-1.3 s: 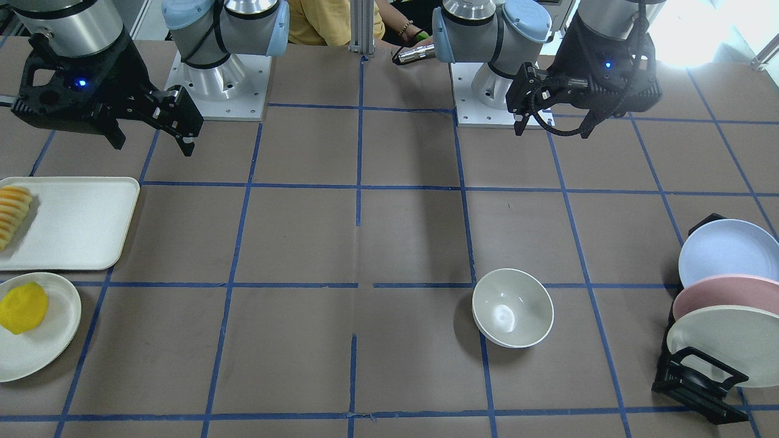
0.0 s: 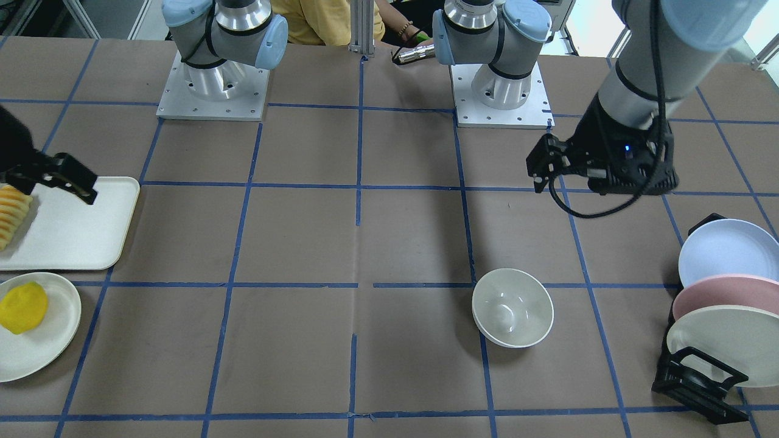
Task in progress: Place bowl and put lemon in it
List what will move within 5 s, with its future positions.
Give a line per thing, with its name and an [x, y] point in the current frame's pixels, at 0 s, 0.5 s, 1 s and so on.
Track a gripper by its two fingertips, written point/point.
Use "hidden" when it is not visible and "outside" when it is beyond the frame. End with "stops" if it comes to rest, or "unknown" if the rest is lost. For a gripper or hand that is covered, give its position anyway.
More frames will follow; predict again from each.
white bowl: [512, 308] [512, 308] [512, 308] [511, 308] [510, 308] [508, 308] [482, 302] [427, 284] [371, 267] [354, 262] [357, 265]
yellow lemon: [23, 307] [23, 307] [23, 307] [23, 307] [23, 307] [17, 296] [32, 280] [82, 269] [132, 258] [180, 258] [227, 263]
robot's left gripper: [596, 189]/[537, 187] [591, 286]/[539, 284] [571, 313]/[525, 310] [564, 314]/[522, 311] [552, 313]/[524, 310] [539, 314]/[539, 314] [527, 307]/[527, 307] [433, 278]/[433, 278] [389, 261]/[389, 261] [391, 267]/[391, 267] [411, 276]/[386, 277]
robot's right gripper: [99, 196]/[41, 187] [21, 231]/outside [15, 288]/outside [39, 310]/outside [48, 312]/outside [46, 307]/[14, 311] [31, 275]/outside [89, 261]/[51, 261] [151, 263]/[115, 262] [207, 264]/[171, 262] [249, 267]/[213, 267]

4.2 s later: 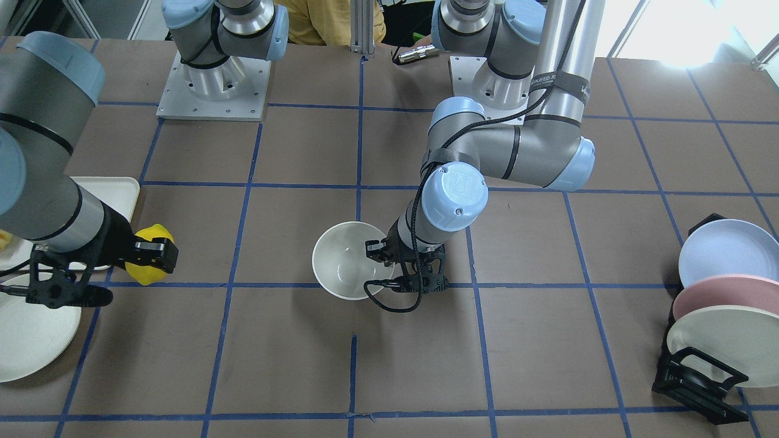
yellow lemon: [150, 254] [197, 260] [244, 265] [286, 269] [321, 272] [357, 275] stops
robot's left gripper: [387, 262]/[387, 262] [394, 270]/[393, 270] [432, 276]/[394, 278] [511, 236]/[462, 234] [552, 173]/[497, 169] [559, 151]/[501, 146] [563, 151]/[505, 147] [574, 147]/[514, 143] stops
robot's right gripper: [170, 264]/[135, 262] [220, 264]/[185, 263] [265, 267]/[230, 267] [315, 267]/[282, 267] [366, 277]/[334, 276] [369, 277]/[340, 275] [373, 281]/[344, 280] [373, 276]/[343, 274] [379, 269]/[333, 267] [325, 253]/[274, 248] [201, 213]/[146, 201]

